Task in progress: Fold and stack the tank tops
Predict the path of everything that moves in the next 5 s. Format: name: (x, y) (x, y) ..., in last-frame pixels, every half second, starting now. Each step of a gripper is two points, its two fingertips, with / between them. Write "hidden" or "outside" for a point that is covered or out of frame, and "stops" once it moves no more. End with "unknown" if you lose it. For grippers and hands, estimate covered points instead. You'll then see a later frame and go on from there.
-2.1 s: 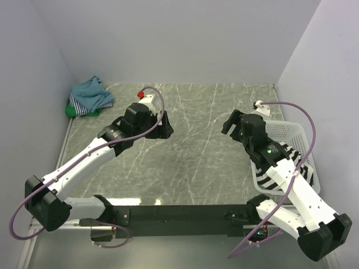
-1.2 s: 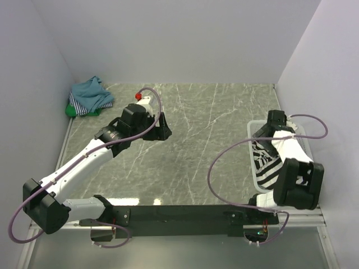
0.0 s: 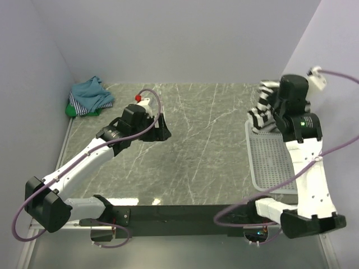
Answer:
black-and-white striped tank top: (274, 108) (225, 110) (180, 140) (174, 145) (174, 145) (175, 146) (175, 146) (175, 146) (175, 144) (181, 121) (187, 100)
robot's left gripper: (155, 134)/(170, 134) (129, 115)/(144, 109) (140, 152)/(151, 144) (150, 139)/(161, 130) (173, 134)/(183, 130) (176, 131)/(187, 129) (176, 132)/(186, 131) (178, 131)/(183, 131) (175, 125)/(175, 125) (138, 102)/(138, 102) (131, 90)/(131, 90)
robot's right gripper: (276, 93)/(276, 93) (199, 99)/(211, 102) (194, 133)/(207, 136) (185, 137)/(193, 138) (196, 142)/(196, 142) (194, 143)/(194, 143) (193, 142)/(193, 142) (191, 141)/(191, 141) (195, 139)/(195, 139) (206, 113)/(206, 113) (220, 75)/(220, 75)

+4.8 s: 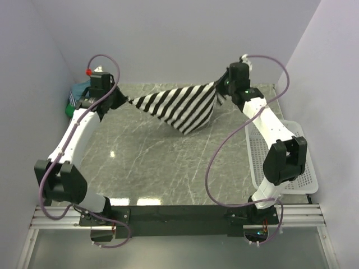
black-and-white striped tank top: (184, 105) (192, 88) (174, 122) (173, 123) (173, 123) (177, 120) (189, 110) (182, 121) (175, 87) (171, 92) (173, 115)
robot's left gripper: (127, 99)/(127, 99) (134, 91)/(134, 91) (132, 122)/(132, 122) (132, 122)/(132, 122) (132, 123)/(132, 123) (130, 114)/(130, 114) (117, 85)/(117, 85) (125, 87)/(125, 87) (112, 60)/(112, 60) (108, 69)/(108, 69) (105, 86)/(105, 86)
robot's right gripper: (216, 84)/(216, 84) (217, 52)/(217, 52) (200, 129)/(207, 131) (189, 150)/(197, 152) (193, 149)/(198, 150) (204, 122)/(204, 122) (236, 77)/(236, 77) (228, 80)/(228, 80) (221, 52)/(221, 52) (222, 70)/(222, 70) (223, 88)/(223, 88)

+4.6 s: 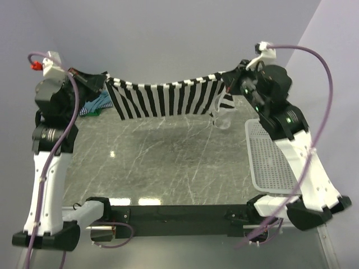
black-and-white striped tank top: (171, 99) (174, 121) (175, 137) (170, 134) (169, 134) (168, 134) (168, 134) (168, 134) (168, 134) (173, 140) (172, 142)
robot's left gripper: (105, 75)/(105, 75) (113, 89)/(113, 89) (124, 138)/(124, 138) (114, 139)/(116, 131) (123, 142)/(127, 135) (163, 161)/(171, 160) (178, 176)/(185, 179) (176, 178)/(184, 181) (181, 181)/(181, 181) (185, 186)/(185, 186) (174, 179)/(174, 179)
robot's right gripper: (223, 74)/(223, 74) (219, 83)/(219, 83) (182, 103)/(190, 106) (200, 86)/(210, 89) (202, 134)/(212, 136) (212, 119)/(220, 123) (218, 126)/(225, 129) (216, 126)/(223, 129) (219, 128)/(219, 128) (225, 126)/(225, 126) (212, 115)/(212, 115)

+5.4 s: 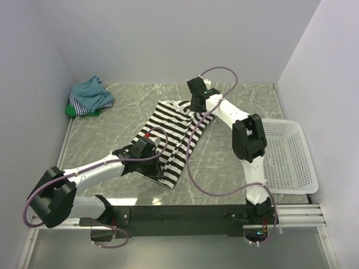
black-and-white striped tank top: (170, 141) (169, 142) (167, 142) (167, 142) (168, 146) (175, 157) (181, 166) stops
robot's left gripper: (163, 176)/(163, 176) (156, 177)/(159, 177) (146, 162)/(151, 160) (139, 155)/(142, 153) (134, 149)/(136, 147) (135, 147)/(138, 144) (155, 138)/(159, 135) (144, 156)/(147, 154) (143, 160)/(145, 158) stops
robot's right gripper: (196, 111)/(196, 111) (191, 113)/(196, 114) (198, 112)/(205, 114) (166, 162)/(173, 161) (164, 179)/(170, 177) (186, 198)/(193, 195) (194, 162)/(204, 163) (178, 123)/(186, 124) (181, 127)/(188, 127) (185, 128)/(185, 128) (183, 119)/(183, 119)

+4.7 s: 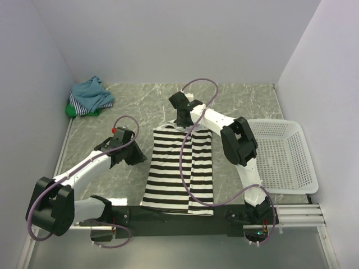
black-and-white striped tank top: (181, 166) (181, 165) (181, 165) (181, 164) (181, 164) (181, 164) (181, 164) (181, 164) (181, 164) (184, 161) (190, 161)
robot's left gripper: (144, 160)/(146, 158) (144, 160)/(147, 158) (143, 158)/(146, 155) (150, 128)/(154, 125) (152, 130)/(156, 128) (153, 130)/(155, 129) (154, 129)/(154, 129) (154, 129)/(154, 129) (154, 127)/(154, 127) (162, 121)/(162, 121) (180, 122)/(180, 122)
robot's right gripper: (184, 126)/(184, 126) (178, 112)/(179, 112) (167, 106)/(174, 106) (155, 143)/(162, 142) (144, 191)/(150, 188) (139, 205)/(145, 201) (141, 205)/(144, 204) (145, 204)/(145, 204) (147, 199)/(147, 199) (160, 199)/(160, 199) (180, 201)/(180, 201)

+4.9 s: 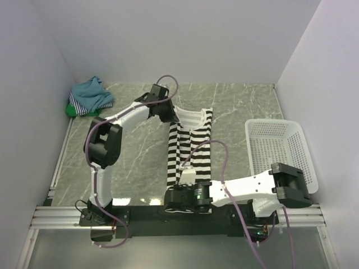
robot's left gripper: (179, 121)/(179, 121) (187, 122)/(187, 122) (190, 126)/(190, 126) (191, 126)/(197, 124) (180, 112)/(183, 111) (157, 162)/(162, 159) (158, 188)/(165, 185) (159, 200)/(169, 197) (164, 211)/(174, 209) (166, 213)/(174, 212) (169, 209)/(173, 208)
robot's right gripper: (178, 201)/(178, 201) (186, 204)/(186, 204) (185, 205)/(185, 205) (186, 205)/(192, 207) (196, 178)/(203, 181) (198, 151)/(205, 153) (210, 178)/(217, 181) (209, 199)/(218, 202) (207, 207)/(217, 210) (207, 211)/(214, 214) (207, 209)/(211, 210)

